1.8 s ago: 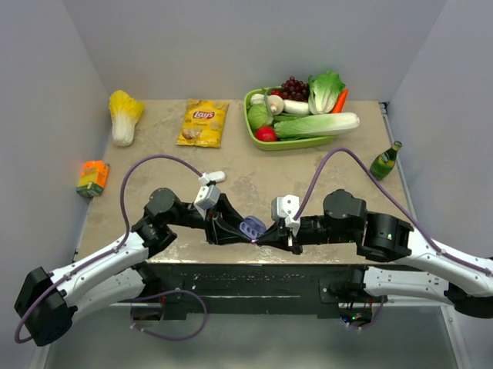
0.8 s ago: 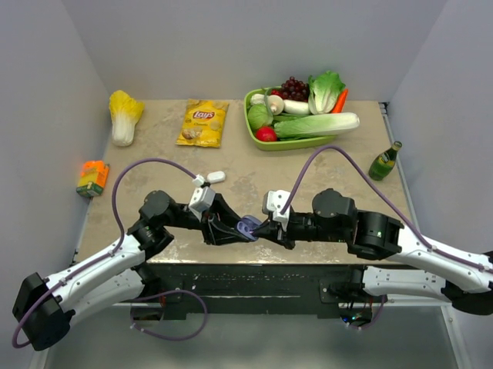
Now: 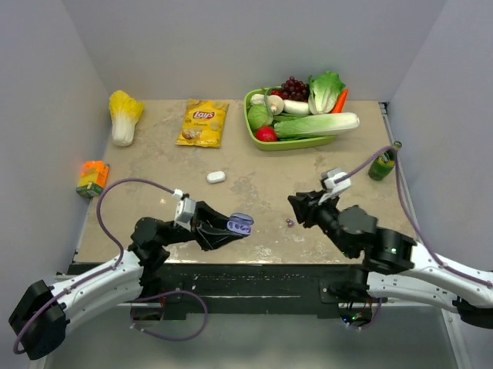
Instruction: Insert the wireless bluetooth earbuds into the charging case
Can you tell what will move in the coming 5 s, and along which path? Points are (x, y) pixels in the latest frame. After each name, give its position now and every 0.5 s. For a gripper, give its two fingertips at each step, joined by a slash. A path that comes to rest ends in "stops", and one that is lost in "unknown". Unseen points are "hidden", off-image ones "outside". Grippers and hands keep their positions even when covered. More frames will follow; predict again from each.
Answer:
purple charging case: (240, 224) (232, 223) (227, 221) (229, 220) (232, 220) (236, 221) (238, 222) stops
robot's left gripper: (243, 224)/(243, 234) (236, 224)/(237, 234) (232, 220)/(234, 231) (233, 220)/(234, 231) (236, 220)/(237, 230) (240, 222)/(242, 231) (241, 223)/(242, 232) stops
robot's right gripper: (288, 196)/(294, 193) (295, 219)/(295, 219) (291, 223)/(291, 223) (284, 221)/(284, 221) (277, 216)/(277, 216) (276, 213)/(285, 212) (283, 213)/(284, 213) (284, 216)/(284, 216) (281, 213)/(281, 213) (278, 208)/(282, 207) (280, 214)/(285, 213)

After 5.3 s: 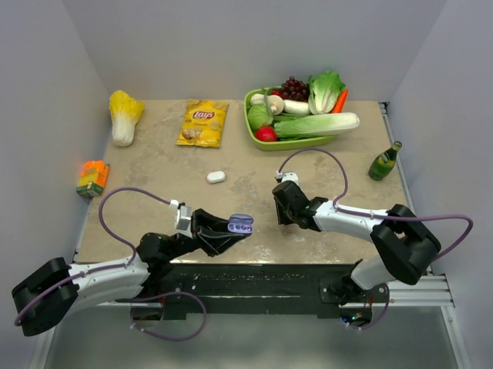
purple charging case: (240, 224) (241, 224) (242, 224) (242, 224) (243, 224) (243, 224) (242, 224) (242, 224) (241, 215) (242, 211) (247, 215)
robot's left gripper: (244, 225)/(245, 234) (244, 225)/(246, 234) (245, 225)/(246, 234) (245, 225)/(246, 234) (245, 226)/(247, 235) (245, 226)/(246, 235) (245, 226)/(246, 234) (245, 226)/(246, 234) (243, 217)/(246, 226) (241, 215)/(246, 222) (244, 220)/(249, 227)
robot's right gripper: (280, 216)/(286, 214) (281, 215)/(289, 214) (281, 213)/(289, 212) (280, 212)/(288, 210) (280, 213)/(288, 211) (281, 212)/(287, 210) (282, 210)/(285, 209) (281, 207)/(284, 207) (275, 200)/(278, 199) (273, 188)/(275, 187) (268, 203)/(270, 202)

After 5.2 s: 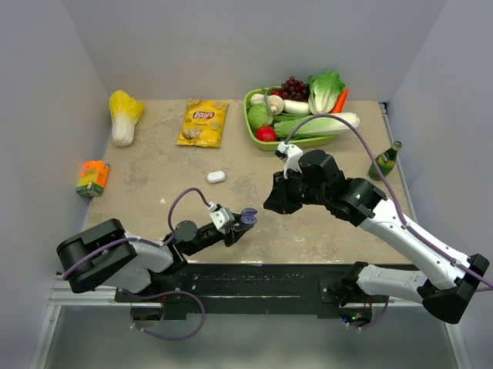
purple charging case: (249, 216) (256, 212) (260, 211) (263, 209) hidden hidden hidden (284, 177) (286, 169) (286, 168) hidden
robot's left gripper: (248, 216)/(253, 224) (257, 212)/(261, 220) (263, 207)/(267, 216) (265, 207)/(269, 215) (276, 190)/(281, 199) (278, 186)/(283, 195) (286, 181)/(291, 189) (288, 174)/(293, 183) (290, 168)/(295, 177) stops
robot's right gripper: (265, 205)/(267, 204) (257, 212)/(259, 211) (257, 210)/(260, 209) (260, 206)/(262, 205) (262, 192)/(266, 190) (266, 187)/(268, 186) (273, 181)/(275, 180) (280, 172)/(282, 171) (284, 165)/(285, 164) (282, 169)/(283, 168) (277, 171)/(285, 168)

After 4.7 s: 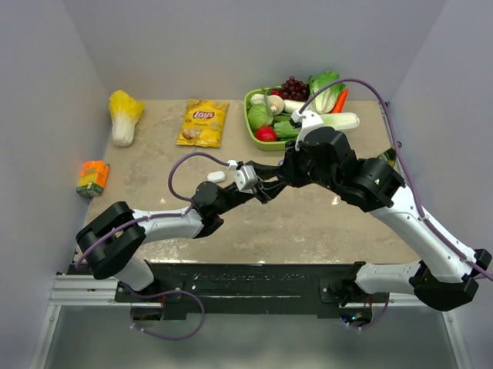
purple charging case: (286, 168) hidden hidden hidden hidden (267, 161) (263, 170) (260, 179) (259, 182) stops
purple earbud: hidden hidden hidden hidden hidden (269, 160) (264, 169) (261, 179) (259, 182) stops
robot's left gripper: (290, 168)/(295, 178) (289, 167)/(294, 177) (287, 164)/(292, 173) (285, 161)/(290, 170) (284, 161)/(290, 169) (271, 160)/(276, 166) (265, 176)/(268, 181) (263, 184)/(265, 190) (262, 187)/(263, 193) stops
robot's right gripper: (280, 170)/(284, 169) (276, 170)/(286, 167) (274, 165)/(285, 161) (273, 164)/(286, 160) (275, 159)/(288, 155) (297, 152)/(309, 148) (285, 169)/(292, 164) (265, 187)/(270, 180) (262, 187)/(265, 182) (259, 187)/(263, 182) (257, 186)/(261, 181)

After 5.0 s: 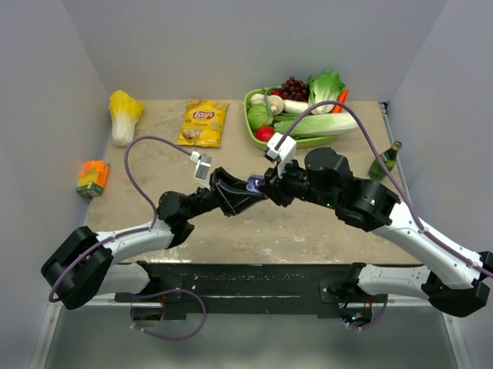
purple charging case: (258, 184) (257, 186) (257, 187) (257, 188) (257, 188) (257, 192) (257, 202) (260, 219) (255, 214) stops
purple earbud: (258, 183) (256, 183) (256, 183) (254, 184) (254, 184) (254, 187) (253, 190) (248, 202) (251, 214) stops
robot's left gripper: (263, 189)/(263, 195) (262, 190)/(263, 197) (262, 190)/(262, 197) (261, 192)/(262, 199) (260, 192)/(261, 198) (260, 196)/(260, 202) (259, 205)/(259, 211) (261, 221)/(262, 229) (258, 214)/(260, 223) stops
robot's right gripper: (258, 186)/(261, 181) (257, 184)/(259, 182) (258, 182)/(260, 180) (257, 184)/(259, 181) (258, 184)/(259, 183) (259, 184)/(259, 184) (257, 187)/(257, 187) (251, 200)/(251, 200) (255, 213)/(255, 213) (251, 212)/(251, 212) (250, 210)/(250, 209)

